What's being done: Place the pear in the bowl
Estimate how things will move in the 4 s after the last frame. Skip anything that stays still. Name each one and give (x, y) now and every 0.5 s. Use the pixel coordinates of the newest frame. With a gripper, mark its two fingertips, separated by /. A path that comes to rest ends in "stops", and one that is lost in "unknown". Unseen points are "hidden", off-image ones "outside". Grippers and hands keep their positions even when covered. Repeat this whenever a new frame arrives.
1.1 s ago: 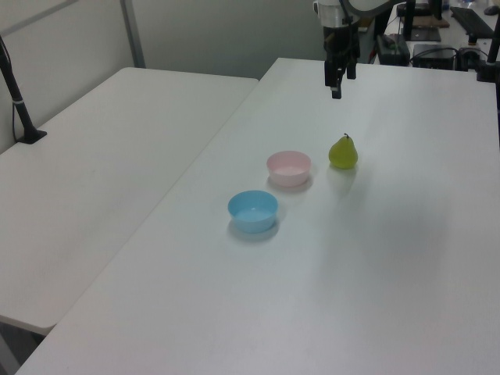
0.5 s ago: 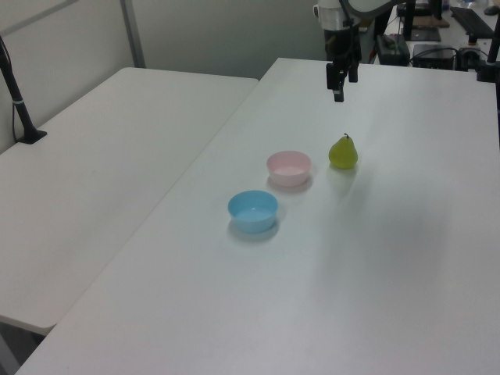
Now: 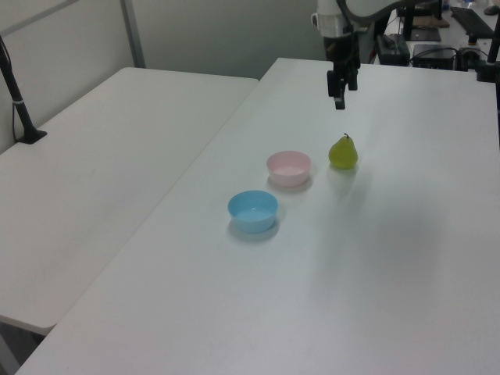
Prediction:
green pear: (343, 154) (343, 154) (344, 155) (345, 147) (335, 116) (312, 120) (290, 157) (285, 166) (284, 167)
gripper: (353, 92)/(341, 109) (352, 125)/(343, 144) (349, 149)/(342, 170) (345, 149)/(340, 166) (335, 116)/(327, 130) (302, 119)/(289, 131) (288, 160)/(275, 173) (288, 156)/(272, 174) (312, 102)/(294, 118)

